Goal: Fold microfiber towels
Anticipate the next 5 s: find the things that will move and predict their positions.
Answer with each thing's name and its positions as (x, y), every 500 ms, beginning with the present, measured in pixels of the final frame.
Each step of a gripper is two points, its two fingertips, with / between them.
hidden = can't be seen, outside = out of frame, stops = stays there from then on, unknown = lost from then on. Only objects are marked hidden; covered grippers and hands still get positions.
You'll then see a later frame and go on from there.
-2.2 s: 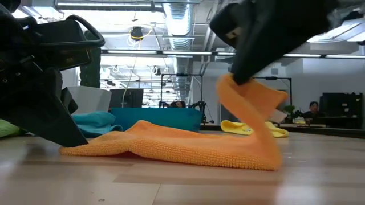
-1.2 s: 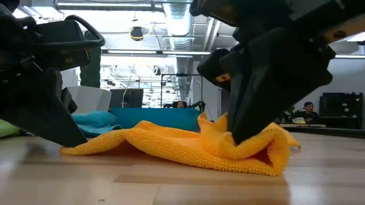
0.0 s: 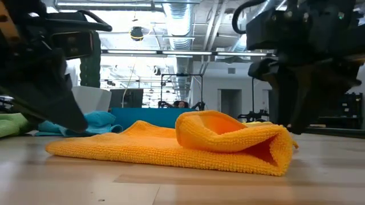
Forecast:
robot's left gripper: (83, 130)/(83, 130) (103, 130)/(103, 130) (105, 129)/(105, 129) (107, 128)/(107, 128) (109, 128)/(109, 128) (107, 130)/(107, 130) (107, 130)/(107, 130) (106, 132)/(106, 132) stops
robot's right gripper: (295, 132)/(279, 128) (291, 145)/(283, 141) (251, 110)/(249, 110) (310, 137)/(294, 135) (301, 151)/(286, 147) (260, 120)/(258, 120) (227, 107)/(225, 107) (209, 97)/(201, 97) (208, 104)/(195, 103) (205, 122)/(192, 120) (199, 119)/(186, 116)

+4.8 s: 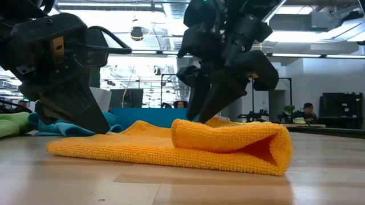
orange microfiber towel: (188, 145) (188, 145) (188, 145) (188, 145) (190, 145) (198, 146) stops
robot's left gripper: (106, 133)/(106, 133) (106, 133)/(106, 133) (106, 133)/(106, 133) (103, 135)/(103, 135) (100, 138)/(100, 138) (100, 139)/(100, 139) (148, 81)/(148, 81) (157, 131)/(157, 131) (154, 143)/(154, 143) stops
robot's right gripper: (202, 121)/(189, 118) (199, 118)/(188, 116) (201, 119)/(190, 117) (203, 132)/(192, 130) (206, 129)/(205, 129) (218, 127)/(218, 127) (222, 125)/(221, 125) (226, 127)/(225, 127) (216, 106)/(213, 107) (234, 48)/(232, 53) (236, 111)/(235, 112)

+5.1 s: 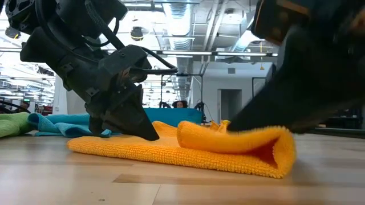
robot's left gripper: (155, 143)/(155, 143) (155, 144)/(155, 144) (155, 144)/(155, 144) (156, 143)/(156, 143) (159, 140)/(159, 140) (158, 141)/(158, 141) (158, 142)/(158, 142) (165, 133)/(165, 133) (173, 117)/(173, 117) (162, 64)/(162, 64) (71, 104)/(71, 104)
robot's right gripper: (236, 134)/(236, 135) (226, 96)/(225, 98) (199, 122)/(199, 123) (189, 141)/(189, 142) (212, 82)/(212, 84) (193, 160)/(194, 160) (205, 185)/(206, 185) (186, 63)/(187, 66) (256, 75)/(256, 79) (295, 133)/(293, 135) (362, 85)/(357, 88)

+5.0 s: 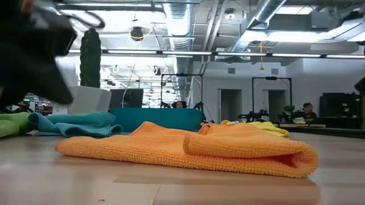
orange microfiber towel: (201, 148) (203, 148) (206, 148) (215, 148) (220, 145) (224, 142) (227, 139) (230, 135) (233, 132) (240, 132) (247, 131)
robot's left gripper: (71, 104)/(71, 104) (72, 162)/(87, 145) (76, 168)/(79, 165) (103, 148)/(103, 147) (98, 147)/(98, 147) (100, 137)/(100, 137) (160, 82)/(160, 82) (178, 70)/(178, 70) (187, 69)/(187, 69) (207, 82)/(207, 82) (241, 82)/(241, 82)
robot's right gripper: (362, 85)/(357, 88) outside/(362, 93) (344, 86)/(341, 89) (229, 56)/(229, 58) (246, 140)/(245, 141) (237, 158)/(236, 158) (247, 97)/(246, 98) (286, 113)/(285, 114) (286, 119)/(286, 120) (280, 141)/(280, 141) (281, 133)/(281, 133)

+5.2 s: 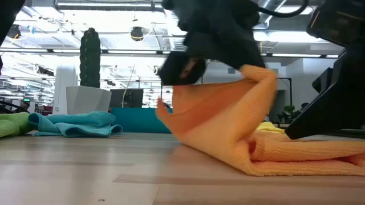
orange microfiber towel: (250, 131) (250, 131) (250, 132) (257, 137) (275, 133) (281, 131) (286, 137) (288, 142) (289, 143) (291, 144) (295, 146)
robot's left gripper: (263, 78)/(263, 78) (263, 78)/(263, 78) (264, 78)/(264, 78) (277, 94)/(277, 94) (305, 74)/(305, 74) (313, 70)/(318, 65) (332, 61)/(354, 37) (320, 61)/(358, 16) (161, 10)/outside (139, 147)/(140, 147) (216, 110)/(216, 110)
robot's right gripper: (287, 133)/(286, 133) (308, 103)/(308, 104) (302, 129)/(302, 129) (298, 133)/(297, 133) (302, 151)/(302, 151) (303, 152)/(303, 151) (303, 152)/(302, 152) (319, 131)/(318, 130) (325, 89)/(323, 90) (324, 88)/(322, 89) (325, 91)/(323, 92)

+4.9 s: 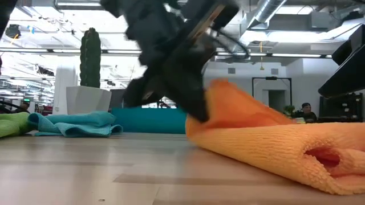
orange microfiber towel: (294, 145) (297, 148) (302, 149) (317, 148) (324, 149) (325, 150) (327, 150) (329, 151) (331, 152) stops
robot's left gripper: (203, 123)/(203, 123) (236, 99)/(236, 99) (247, 84)/(247, 84) (268, 96)/(268, 96) (271, 143)/(271, 143) (277, 145)/(277, 145) (272, 140)/(272, 140) (268, 92)/(268, 92) (264, 122)/(264, 122) (267, 127)/(267, 127) (278, 53)/(278, 53)
robot's right gripper: (325, 91)/(323, 92) (322, 83)/(320, 85) outside outside outside (340, 38)/(337, 41) outside/(362, 178) (354, 172)/(351, 172) (359, 176)/(356, 176) (354, 139)/(351, 141) (315, 46)/(314, 48)

